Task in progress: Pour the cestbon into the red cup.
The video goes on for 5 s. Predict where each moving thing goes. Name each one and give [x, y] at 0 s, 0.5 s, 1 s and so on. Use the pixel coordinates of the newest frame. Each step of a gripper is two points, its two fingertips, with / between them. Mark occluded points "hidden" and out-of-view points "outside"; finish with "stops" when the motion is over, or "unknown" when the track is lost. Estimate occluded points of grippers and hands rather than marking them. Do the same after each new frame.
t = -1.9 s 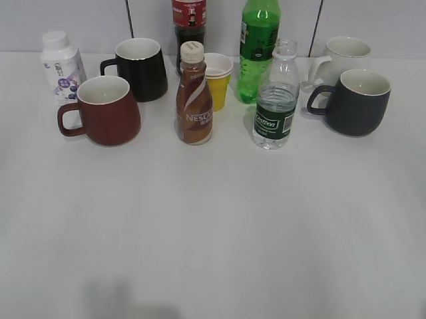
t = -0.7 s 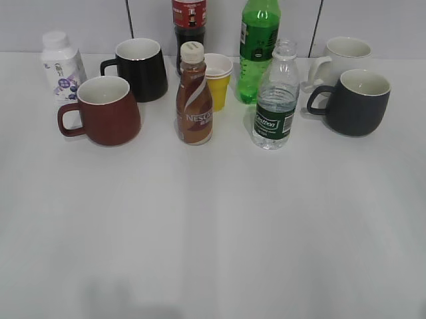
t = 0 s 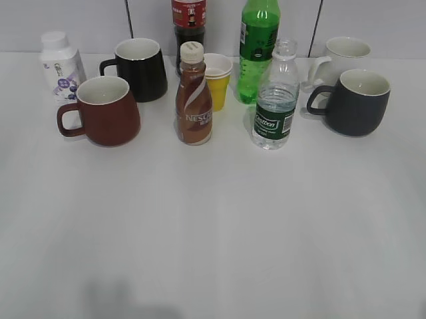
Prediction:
red mug: [104, 111] [104, 111] [104, 111] [104, 111] [104, 111] [104, 111] [104, 111] [105, 109] [113, 106] [104, 99] [85, 92]
robot's left gripper: outside outside outside [16, 104]/[32, 105] [37, 117]/[56, 118] [49, 126]/[67, 128] [57, 114]/[75, 115] [64, 110]/[81, 111] [85, 101]/[89, 102] [82, 97]/[84, 98] [52, 82]/[55, 83]
robot's right gripper: outside outside outside [425, 89]/outside [410, 82]/outside [404, 86]/outside [404, 86]/outside [404, 86]/outside [404, 86]/outside [403, 89]/outside [331, 110]/[364, 97]

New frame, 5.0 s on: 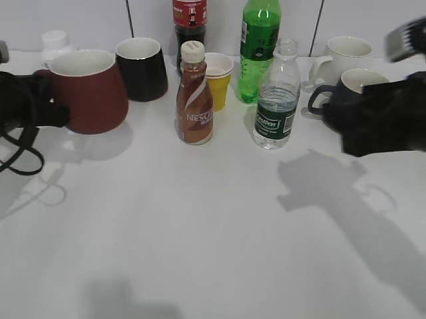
red mug: [85, 92] [102, 114] [108, 121] [111, 126] [114, 129] [134, 129] [166, 138] [189, 150] [193, 159] stops
clear Cestbon water bottle: [276, 98] [276, 98] [274, 96] [274, 94] [275, 84] [274, 62] [261, 77] [252, 86] [251, 85] [251, 85] [248, 87]
robot's left gripper: [52, 82]/[55, 83] [68, 93]/[71, 94] [75, 99]/[78, 101] [78, 103]/[81, 104] [81, 105]/[84, 107] [107, 109]/[110, 111] [142, 114]/[145, 116] [177, 117]/[179, 119] [175, 128]/[177, 130] [171, 125]/[173, 127] [170, 125]/[172, 127]
robot's right gripper: [331, 110]/[364, 97] [274, 118]/[314, 104] [256, 123]/[292, 112] [246, 102]/[279, 95] [258, 100]/[284, 95] [244, 74]/[270, 53] [231, 98]/[249, 68] [231, 100]/[240, 67] [242, 92]/[250, 59] [243, 91]/[250, 59] [242, 92]/[245, 60]

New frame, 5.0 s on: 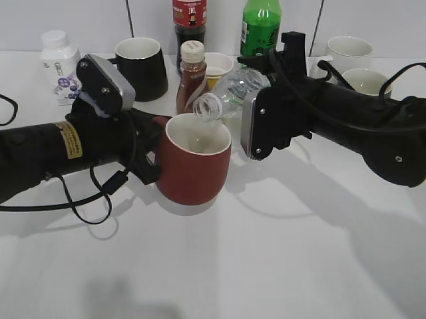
red mug: [190, 158] [190, 161] [190, 163] [191, 164] [191, 167] [190, 168] [190, 168] [190, 168] [192, 163] [192, 147] [160, 133]
clear Cestbon water bottle: [248, 87] [248, 88] [247, 88] [247, 88] [246, 86] [246, 84] [246, 83] [247, 82] [250, 78] [255, 72] [252, 58]
robot's left gripper: [170, 125]/[172, 127] [171, 127]/[172, 129] [172, 129]/[173, 131] [173, 128]/[175, 130] [173, 129]/[175, 131] [172, 132]/[174, 134] [172, 132]/[174, 134] [172, 132]/[174, 134] [174, 127]/[176, 129] [172, 114]/[174, 116] [132, 104]/[135, 106]
robot's right gripper: [242, 92]/[245, 60] [244, 91]/[246, 59] [246, 89]/[246, 57] [247, 88]/[245, 57] [247, 86]/[244, 56] [247, 79]/[244, 48] [248, 77]/[245, 47] [249, 77]/[246, 46] [253, 75]/[252, 44] [246, 81]/[256, 48] [231, 82]/[253, 57]

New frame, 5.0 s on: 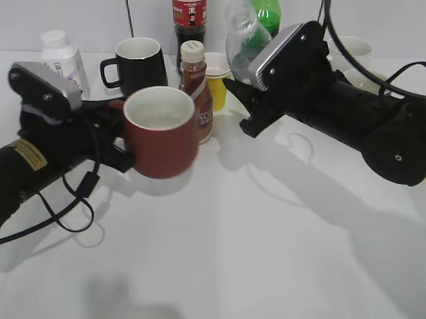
red mug: [157, 132] [139, 122] [120, 113] [112, 109] [116, 109] [112, 111] stops
clear Cestbon water bottle: [252, 56] [259, 57] [267, 58] [270, 61] [264, 69] [265, 82] [268, 87] [265, 89] stops
robot's left gripper: [127, 104]/[130, 106] [61, 84]/[64, 85] [68, 88]/[71, 89] [79, 96]/[83, 97] [69, 102]/[84, 105] [47, 89]/[64, 92] [24, 76]/[43, 79] outside/[8, 55] outside outside outside
robot's right gripper: [230, 80]/[253, 56] [235, 67]/[261, 53] [245, 67]/[272, 58] [246, 71]/[272, 62] [243, 78]/[269, 69] [246, 101]/[271, 94] [245, 102]/[271, 96] [245, 122]/[275, 116] [259, 144]/[291, 137] [311, 197]/[349, 186] [405, 263]/outside

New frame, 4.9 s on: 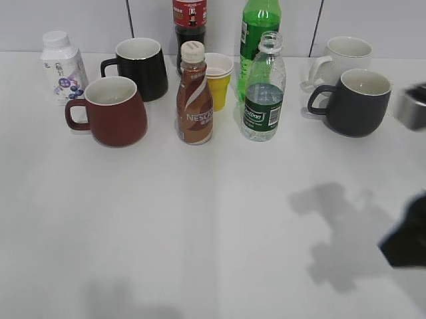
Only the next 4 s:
robot's right gripper: [388, 249]/outside outside outside outside outside outside stops

